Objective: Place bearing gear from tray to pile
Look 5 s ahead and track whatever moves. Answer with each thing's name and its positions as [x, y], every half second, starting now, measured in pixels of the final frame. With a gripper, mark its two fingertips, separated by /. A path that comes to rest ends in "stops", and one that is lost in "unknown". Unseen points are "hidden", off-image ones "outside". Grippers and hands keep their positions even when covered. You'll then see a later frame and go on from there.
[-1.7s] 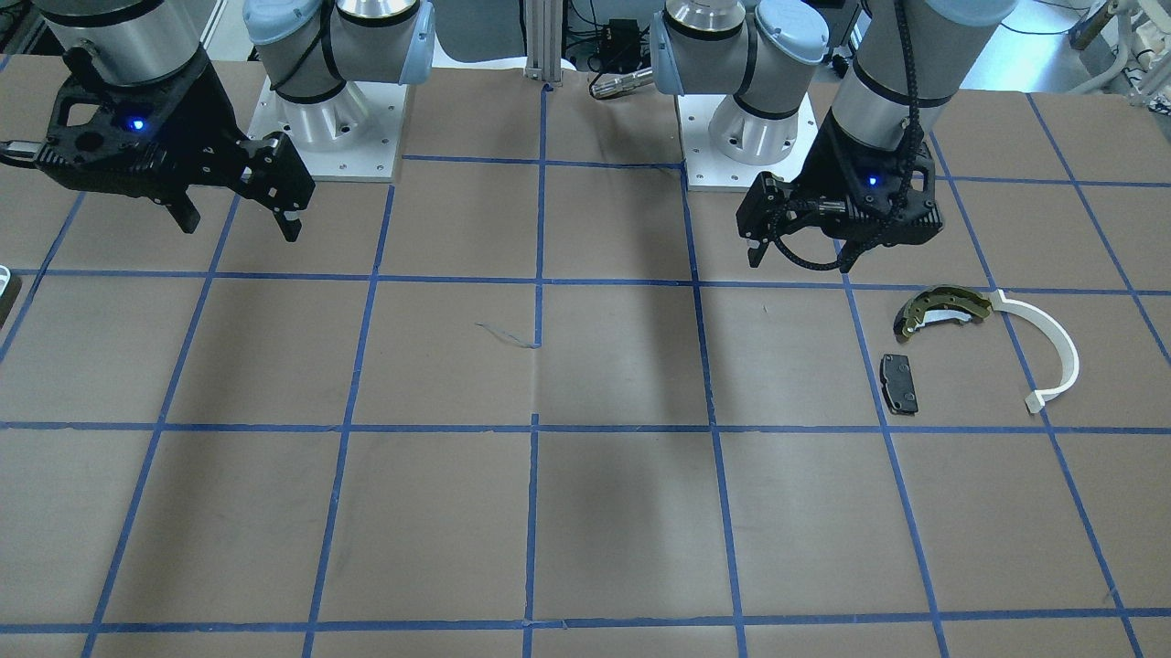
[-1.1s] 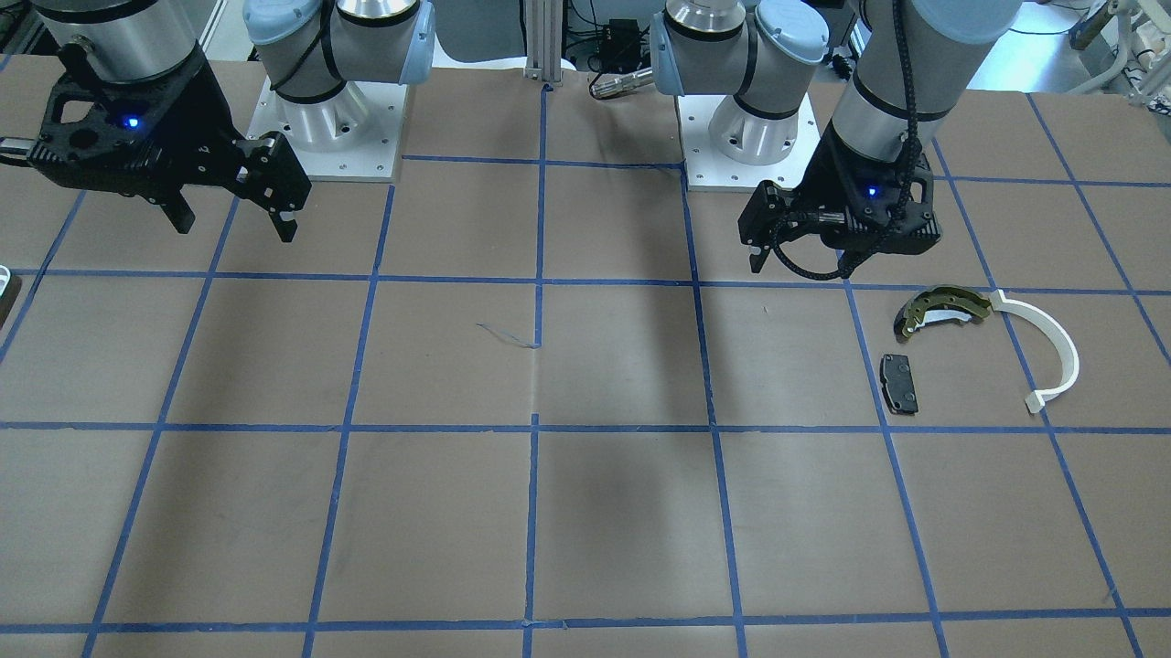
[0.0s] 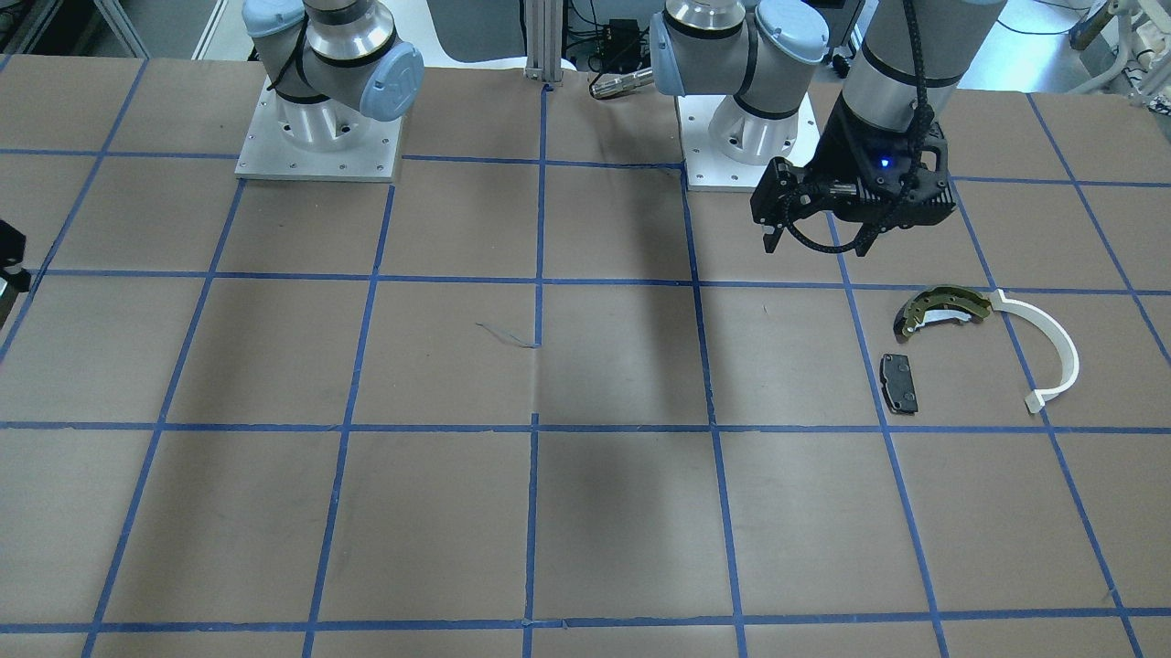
robot's right gripper: [24, 285]/outside outside outside outside outside outside outside outside outside outside [213, 437]/[191, 441]

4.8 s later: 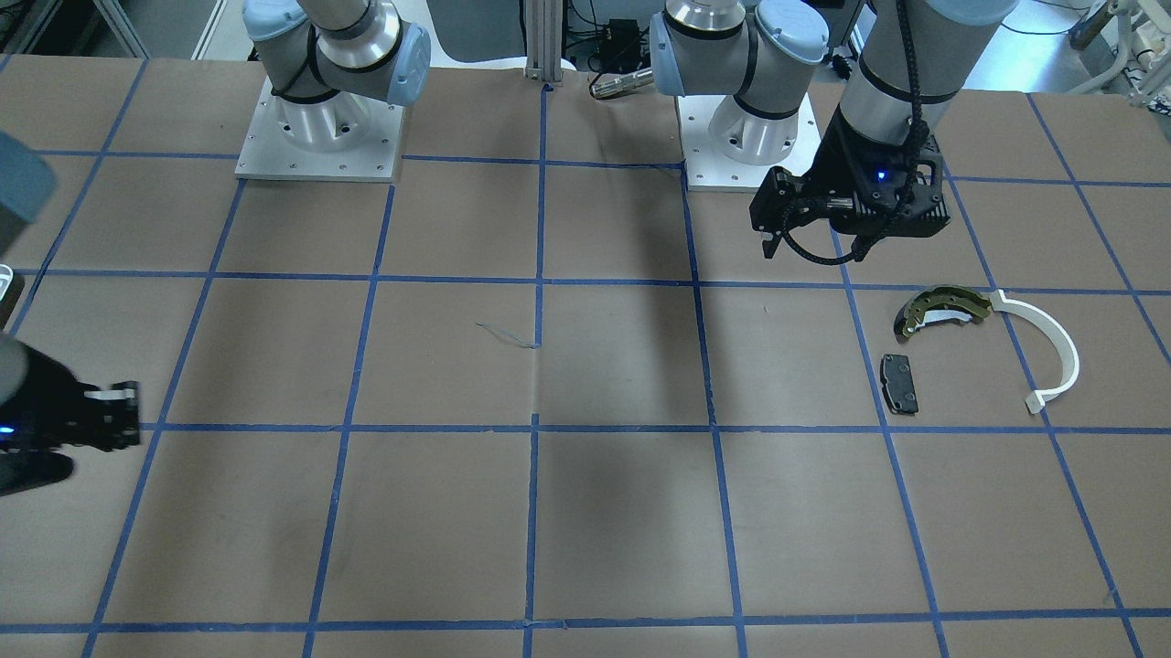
robot's left gripper: [849, 258]/[768, 255] [845, 259]/[765, 256] [847, 267]/[766, 264] [839, 288]/[761, 285] [836, 303]/[759, 301] [777, 339]/[702, 338] [684, 380]/[614, 375] [643, 402]/[579, 394] [619, 410]/[562, 401] [612, 401]/[564, 393] [609, 395]/[573, 389]
robot's right gripper: [120, 432]/[98, 438] [394, 420]/[374, 421] [544, 398]/[527, 396] [599, 390]/[574, 389] [561, 415]/[495, 410] [385, 402]/[306, 402] [130, 349]/[36, 360] outside outside outside outside

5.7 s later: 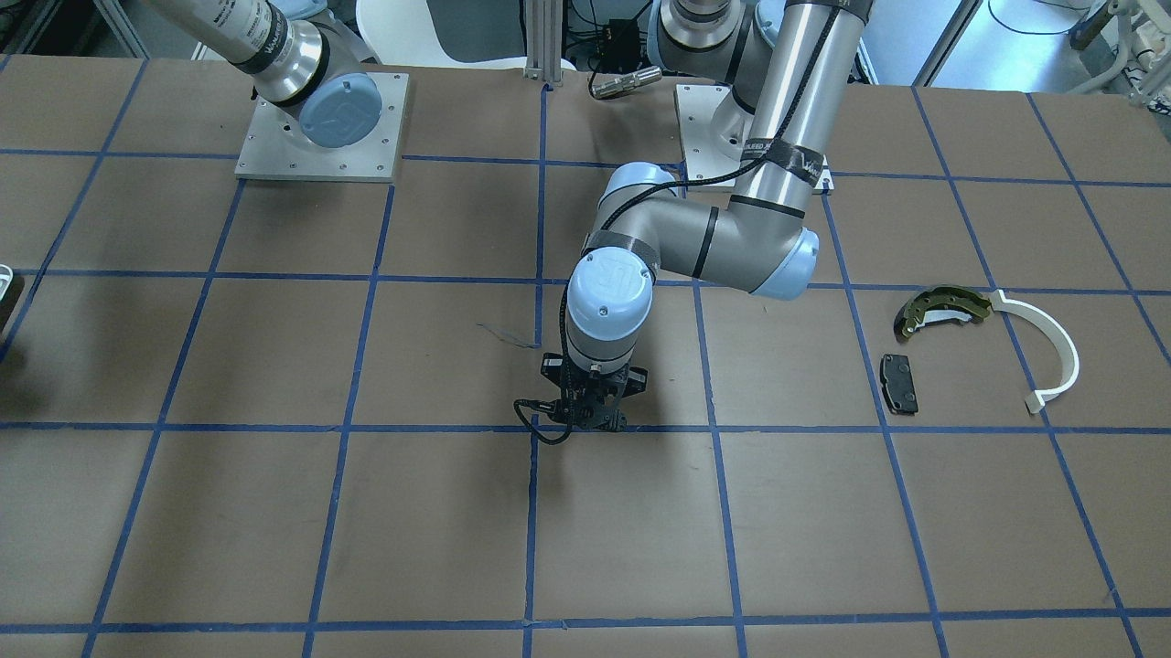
robot's left gripper: [598, 396]/[582, 393] [637, 405]/[620, 403] [808, 398]/[788, 396] [950, 389]/[931, 389] [978, 387]/[960, 387] [960, 385]/[944, 385] [947, 377]/[932, 377] [993, 375]/[939, 377] [1016, 406]/[949, 406] [948, 419]/[876, 417] [817, 415]/[744, 410]
robot's right gripper: outside outside outside outside outside [24, 323]/[3, 327] [213, 351]/[192, 352] [441, 351]/[423, 350] [567, 362]/[551, 360] [584, 374]/[535, 368] [518, 341]/[439, 330]

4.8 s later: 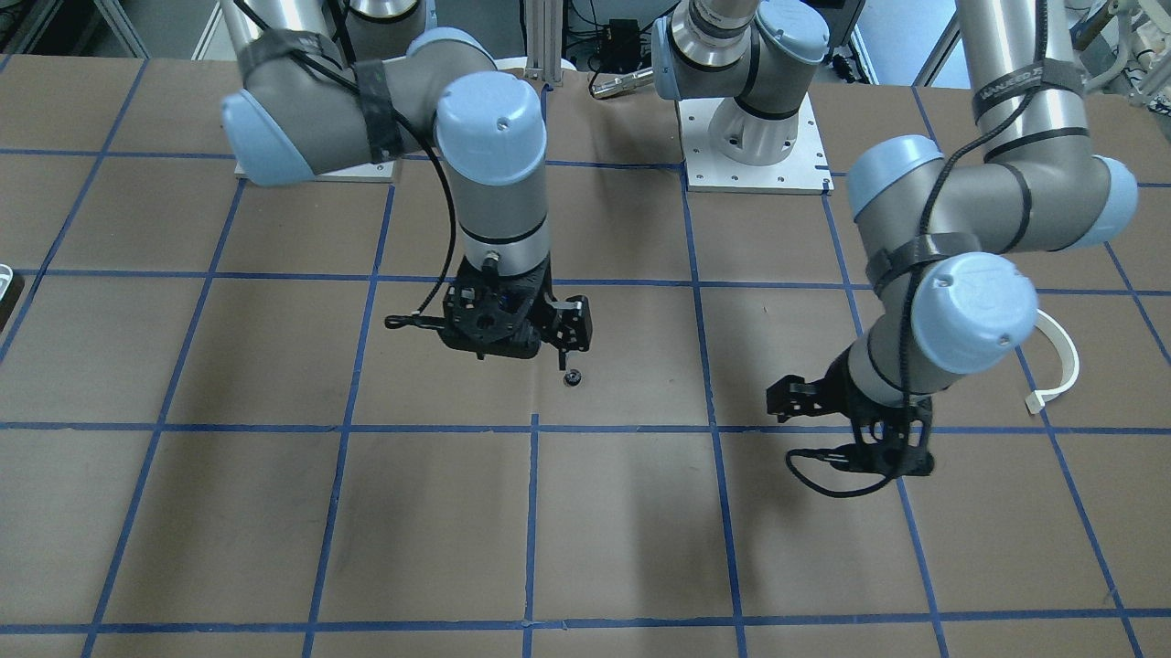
robot's left gripper: [857, 417]/[784, 414] [751, 405]/[681, 401] [663, 398]/[596, 395] [623, 393]/[560, 391] [614, 383]/[553, 382] [611, 380]/[557, 379] [607, 384]/[562, 383] [602, 384]/[566, 384] [594, 386]/[571, 386] [604, 391]/[589, 391] [728, 414]/[712, 415]
robot's right gripper: [557, 360]/[483, 350] [416, 258]/[326, 249] [353, 195]/[255, 192] [344, 207]/[241, 207] [334, 210]/[234, 207] [317, 205]/[220, 199] [315, 219]/[216, 214] [318, 231]/[221, 225] [327, 236]/[232, 230] stops

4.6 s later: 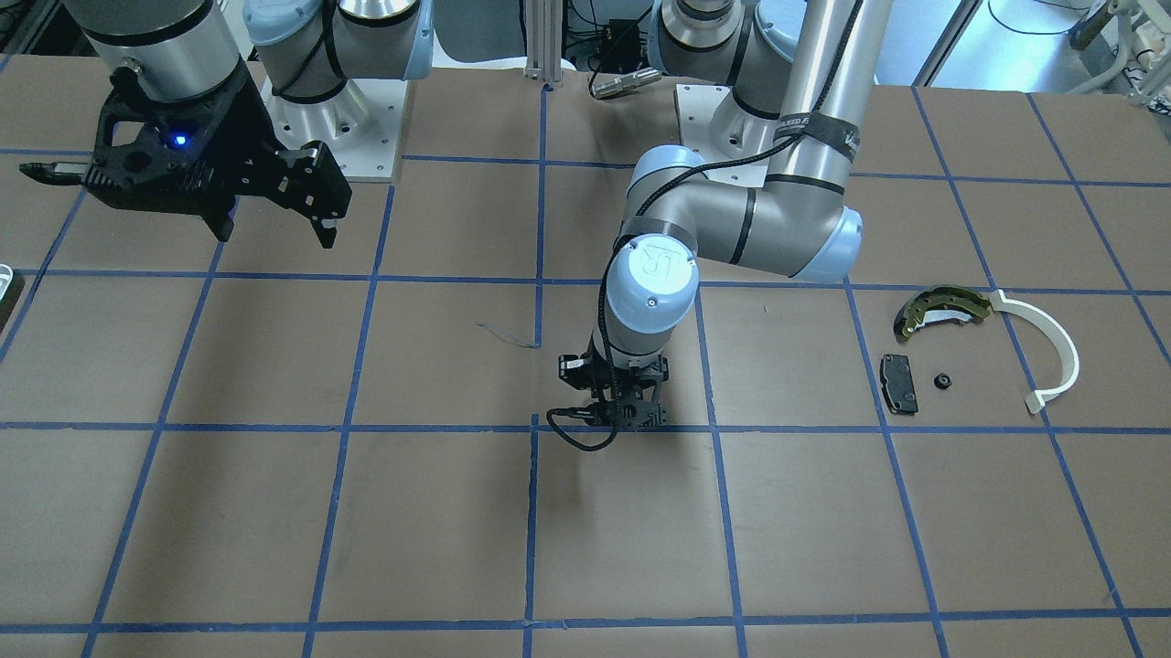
robot's left gripper: [611, 392]/[596, 392] [757, 418]/[741, 419] [926, 412]/[911, 410] [1001, 389]/[987, 387] [987, 392]/[974, 390] [969, 393]/[956, 390] [970, 387]/[951, 384] [995, 388]/[959, 383] [1045, 405]/[979, 397] [1020, 392]/[938, 392] [954, 334]/[865, 338]

